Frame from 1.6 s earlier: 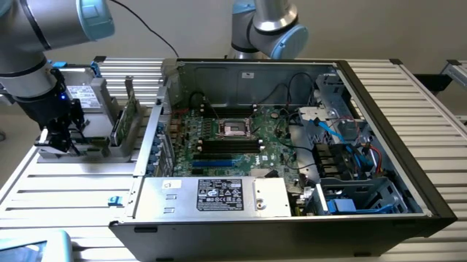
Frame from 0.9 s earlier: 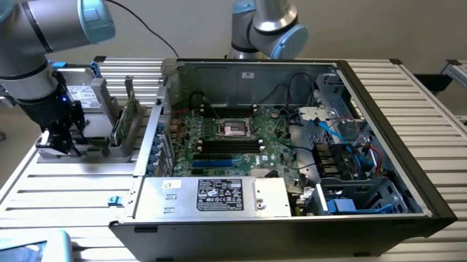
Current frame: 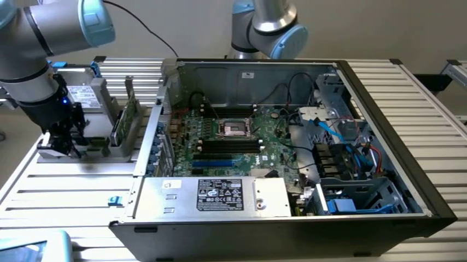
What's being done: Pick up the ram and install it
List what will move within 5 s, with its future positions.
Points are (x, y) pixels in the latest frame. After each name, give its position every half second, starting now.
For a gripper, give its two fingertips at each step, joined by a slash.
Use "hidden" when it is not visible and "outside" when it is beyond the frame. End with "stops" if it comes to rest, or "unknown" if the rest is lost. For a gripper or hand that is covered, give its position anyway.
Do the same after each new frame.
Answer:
green RAM stick: (74, 151) (74, 150) (72, 147) (68, 142) (65, 137) (61, 132) (57, 126) (55, 118) (52, 110) (55, 103) (61, 93)
gripper: (82, 145)/(76, 157) (81, 148)/(78, 154) (78, 148)/(78, 149) (76, 143)/(75, 144) (72, 138)/(72, 139) (68, 131)/(68, 132) (63, 124)/(62, 125) (59, 116)/(58, 117) (59, 108)/(58, 109) (63, 99)/(62, 100) (69, 90)/(68, 91)

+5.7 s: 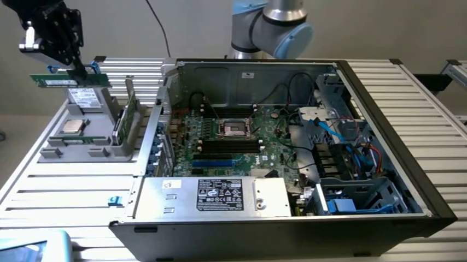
green RAM stick: (71, 81) (82, 77) (93, 75) (106, 75) (120, 74) (134, 74) (147, 74) (161, 74) (174, 74) (186, 75) (199, 76)
gripper: (80, 77)/(79, 78) (91, 73)/(91, 74) (104, 72)/(104, 73) (118, 72)/(117, 73) (132, 70)/(131, 71) (145, 70)/(144, 71) (158, 70)/(158, 71) (171, 70)/(171, 71) (184, 70)/(184, 71) (197, 71)/(197, 72) (209, 72)/(209, 73)

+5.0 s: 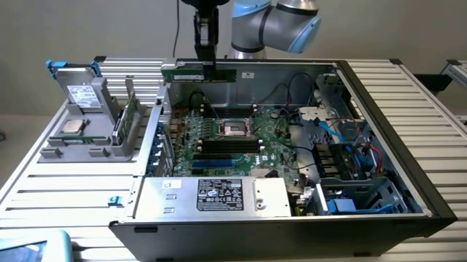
green RAM stick: (199, 76) (209, 77) (218, 77) (225, 75) (227, 75) (227, 74) (227, 74) (227, 75) (227, 75) (227, 77) (227, 80)
gripper: (209, 72)/(209, 73) (220, 74)/(220, 75) (227, 74)/(227, 75) (235, 72)/(235, 73) (236, 71)/(236, 72) (236, 71)/(236, 72) (236, 71)/(236, 72) (236, 71)/(236, 72) (236, 71)/(236, 72) (236, 74)/(236, 75) (236, 78)/(236, 79)

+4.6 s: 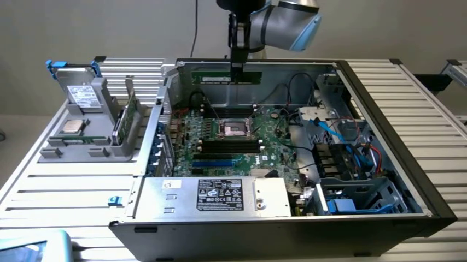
green RAM stick: (227, 78) (227, 81) (227, 84) (227, 87) (227, 91) (227, 94) (226, 97) (226, 100) (227, 104) (229, 108) (230, 112)
gripper: (236, 75)/(236, 75) (236, 79)/(236, 79) (236, 80)/(236, 81) (236, 84)/(236, 85) (236, 88)/(236, 89) (235, 91)/(235, 92) (235, 95)/(235, 96) (235, 98)/(235, 99) (236, 101)/(236, 102) (238, 104)/(239, 105) (239, 109)/(239, 110)

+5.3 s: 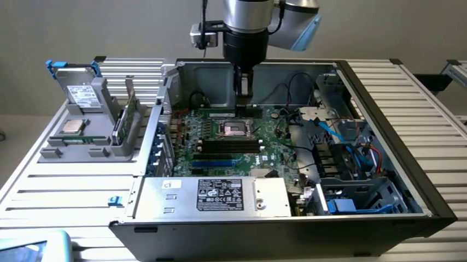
green RAM stick: (231, 114) (232, 119) (232, 123) (233, 126) (232, 129) (232, 132) (232, 133) (231, 134) (231, 137) stops
gripper: (240, 111)/(240, 112) (241, 116)/(241, 117) (241, 121)/(241, 122) (240, 124)/(240, 125) (240, 126)/(240, 127) (240, 129)/(240, 130) (240, 130)/(240, 131) (239, 131)/(239, 132) (239, 134)/(239, 135) stops

